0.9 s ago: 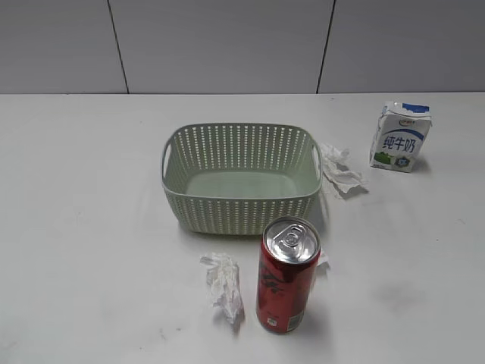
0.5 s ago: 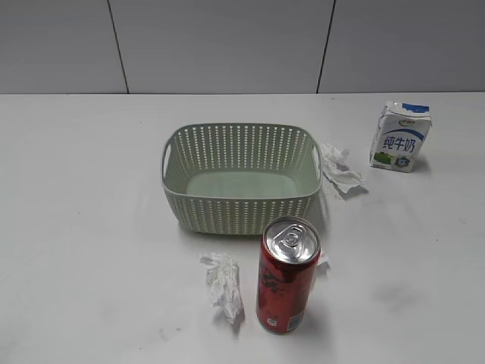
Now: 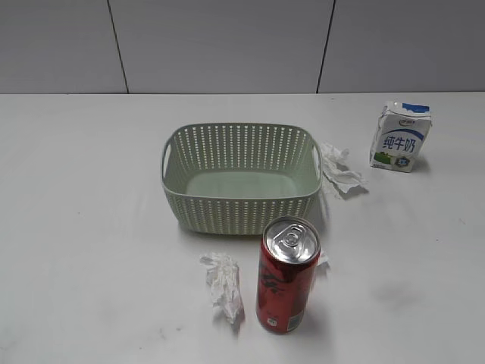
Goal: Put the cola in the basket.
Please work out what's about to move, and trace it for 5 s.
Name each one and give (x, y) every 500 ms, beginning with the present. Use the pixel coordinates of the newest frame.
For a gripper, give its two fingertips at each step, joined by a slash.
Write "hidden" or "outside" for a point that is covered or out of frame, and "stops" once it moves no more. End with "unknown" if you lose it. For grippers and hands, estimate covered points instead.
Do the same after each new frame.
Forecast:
red cola can: (287, 275) (287, 275) (287, 275) (288, 275) (289, 275) (295, 281) (288, 218) (276, 110) (241, 144) (227, 165) (224, 165)
robot's right gripper: outside outside (424, 189)/(473, 182) (304, 222)/(353, 207) (264, 249)/(314, 231) (270, 280)/(312, 264) (268, 242)/(310, 223) (257, 107)/(291, 82) (232, 156)/(250, 127) (221, 179)/(233, 150) (218, 170)/(233, 135)

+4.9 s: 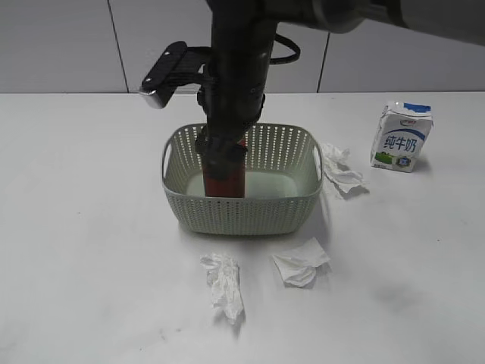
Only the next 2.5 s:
robot's right gripper: (219, 176)/(233, 141) (246, 73)/(279, 50) (424, 78)/(468, 75) outside outside outside

